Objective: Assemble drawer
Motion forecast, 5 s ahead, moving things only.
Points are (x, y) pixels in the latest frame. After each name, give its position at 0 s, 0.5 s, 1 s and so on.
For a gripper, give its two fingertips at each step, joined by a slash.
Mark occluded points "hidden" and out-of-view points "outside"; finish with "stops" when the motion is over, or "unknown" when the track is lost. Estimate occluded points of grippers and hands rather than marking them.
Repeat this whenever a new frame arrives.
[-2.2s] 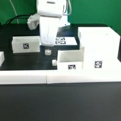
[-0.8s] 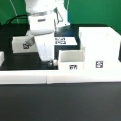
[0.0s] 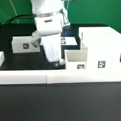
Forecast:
white drawer with knob: (78, 60) (86, 60) (90, 60) (94, 60) stops
gripper: (59, 65)/(58, 57) (63, 65)/(61, 56) (69, 65)/(67, 56) (71, 65)/(69, 56) (58, 60)/(58, 52) (46, 53)/(49, 47) (43, 52)/(48, 46) (32, 46)/(43, 42) (28, 42)/(44, 40) (28, 37)/(45, 35) (29, 38)/(45, 37)

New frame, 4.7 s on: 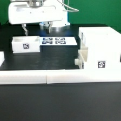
white drawer with knob: (26, 44) (26, 44) (26, 44) (26, 44) (26, 44) (29, 45) (29, 45) (34, 43) (43, 39) (46, 41) (50, 42)
gripper: (29, 35)/(46, 34) (29, 38)/(45, 37) (31, 41)/(47, 40) (33, 45)/(48, 44) (33, 45)/(46, 44) (39, 45)/(40, 45) (39, 45)/(40, 45) (45, 43)/(46, 43) (55, 38)/(56, 38) (65, 38)/(66, 38) (65, 39)/(66, 39)

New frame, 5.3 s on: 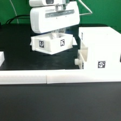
white drawer with knob: (52, 43) (56, 43) (58, 44) (59, 46) (60, 47) (63, 48) (67, 49) (69, 49) (69, 49) stops
gripper: (59, 42)/(60, 41) (57, 42)/(57, 41) (56, 42)/(57, 42) (58, 43)/(58, 43) (57, 44)/(57, 44) (60, 45)/(60, 44) (62, 46)/(62, 46) (63, 46)/(63, 46) (63, 46)/(63, 46) (65, 46)/(65, 46) (64, 47)/(64, 46)

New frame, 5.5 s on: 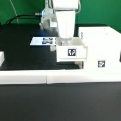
white drawer with knob: (70, 49) (70, 50) (70, 49) (71, 49) (72, 49) (73, 49) (73, 49) (74, 49) (75, 49) (77, 49) (77, 50)
gripper: (64, 47)/(64, 47) (63, 47)/(63, 47) (63, 47)/(63, 47) (63, 47)/(63, 47) (67, 47)/(67, 47) (67, 47)/(67, 47) (68, 47)/(68, 47) (68, 47)/(68, 47) (68, 47)/(67, 47) (69, 47)/(68, 47) (70, 41)/(68, 38)

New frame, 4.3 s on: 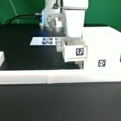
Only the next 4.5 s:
white drawer with knob: (77, 49) (77, 50) (77, 50) (77, 50) (77, 50) (77, 50) (81, 50) (91, 49) (96, 49) (97, 49)
gripper: (69, 47)/(69, 47) (69, 45)/(68, 43) (70, 36)/(67, 32) (52, 37)/(50, 32) (46, 42)/(43, 37) (41, 48)/(38, 42) (55, 50)/(53, 43) (67, 50)/(66, 43) (72, 50)/(71, 43) (59, 49)/(59, 42)

